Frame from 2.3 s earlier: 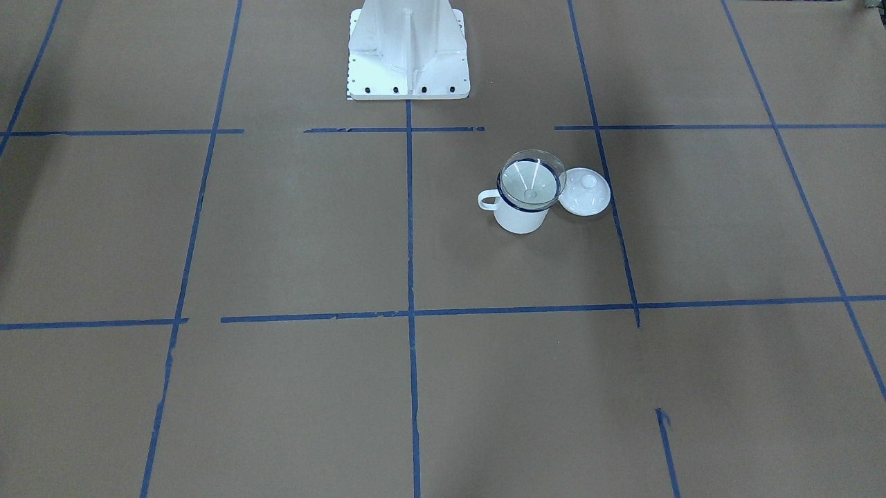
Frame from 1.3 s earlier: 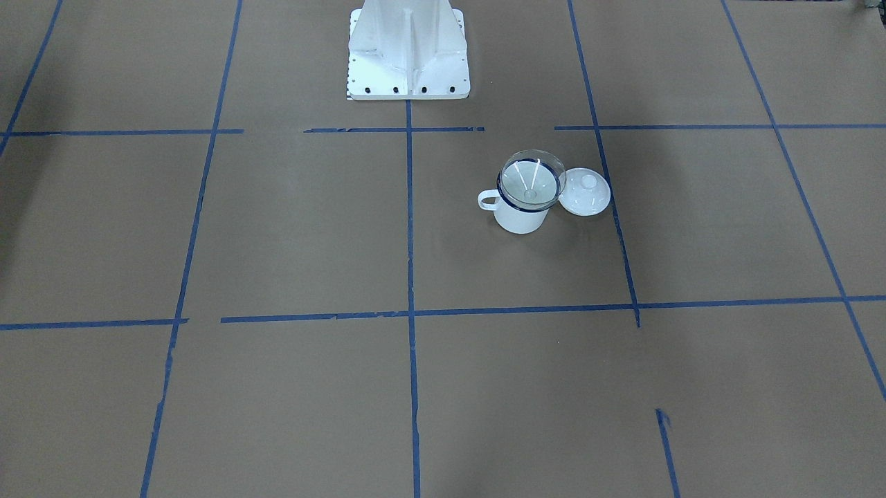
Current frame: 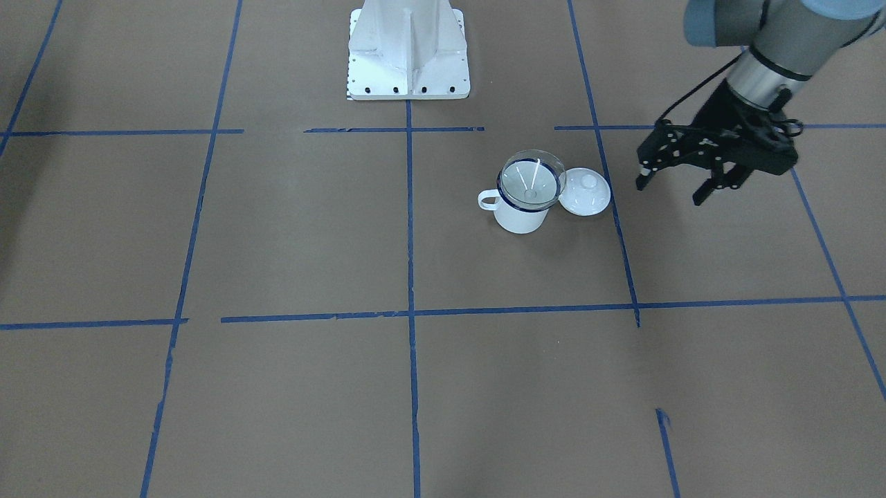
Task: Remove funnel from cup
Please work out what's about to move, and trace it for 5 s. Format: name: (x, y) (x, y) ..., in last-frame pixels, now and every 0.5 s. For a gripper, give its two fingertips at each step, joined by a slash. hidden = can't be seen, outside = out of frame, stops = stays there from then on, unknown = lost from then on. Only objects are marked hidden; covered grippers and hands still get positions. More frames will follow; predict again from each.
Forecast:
clear plastic funnel: (532, 184) (532, 184) (532, 184) (533, 183) (543, 164) (552, 181) (560, 262) (568, 343) (570, 368) (569, 376) (569, 383)
robot's left gripper: (694, 203)/(641, 189) (557, 177)/(506, 176) (521, 184)/(475, 188) (518, 183)/(491, 186) (508, 174)/(506, 174) (533, 155)/(531, 155) (539, 235)/(538, 236) (562, 341)/(561, 342) (571, 387)/(570, 388) (572, 373)/(562, 387) (606, 305)/(572, 313)

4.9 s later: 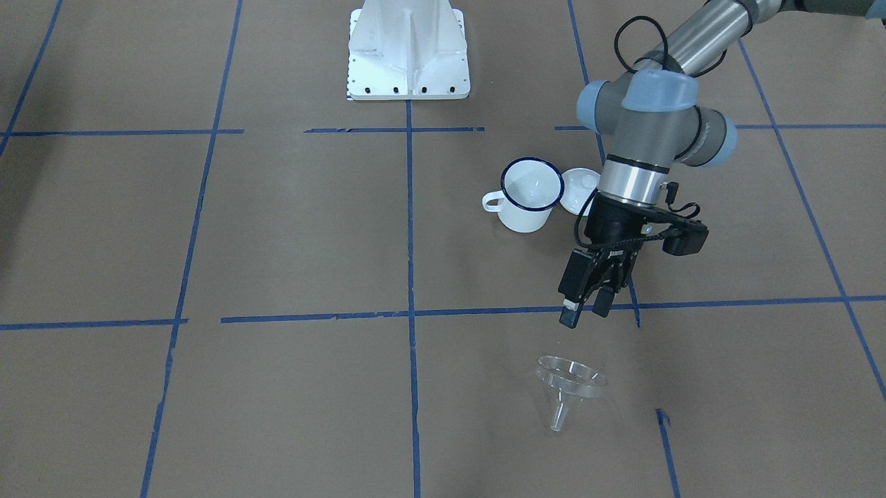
white round lid: (584, 191) (584, 191) (584, 191) (584, 191) (584, 191) (584, 191) (585, 192) (586, 192) (599, 186) (611, 180) (591, 180)
robot's left gripper: (597, 319)/(566, 329) (664, 232)/(610, 233) (674, 193)/(614, 187) (639, 186)/(588, 175) (630, 184)/(587, 173) (614, 186)/(579, 178) (605, 191)/(580, 185) (603, 190)/(580, 185) (599, 189)/(582, 185) (618, 178)/(600, 174) (627, 171)/(607, 169)

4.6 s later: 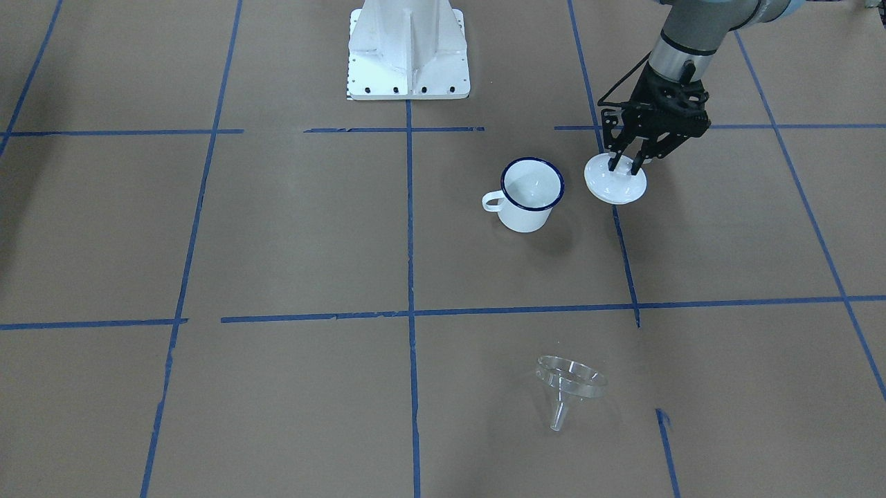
white round lid: (615, 178) (582, 181) (549, 183) (534, 182) stops
robot's left gripper: (630, 174)/(612, 170) (615, 172)/(594, 170) (563, 177)/(542, 177) (546, 172)/(527, 172) (544, 170)/(525, 170) (546, 171)/(527, 171) stops

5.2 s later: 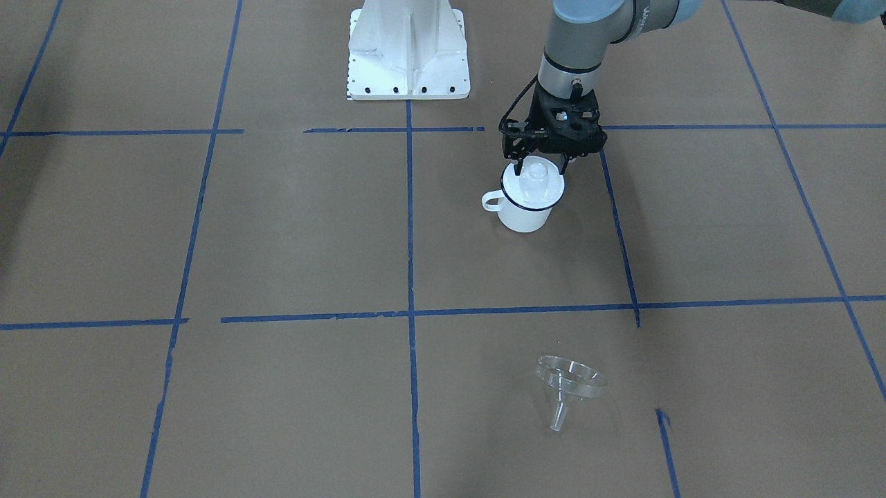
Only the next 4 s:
robot's left gripper: (557, 173)/(522, 174) (618, 183)/(563, 174) (805, 205)/(743, 187) outside/(867, 175) outside stops

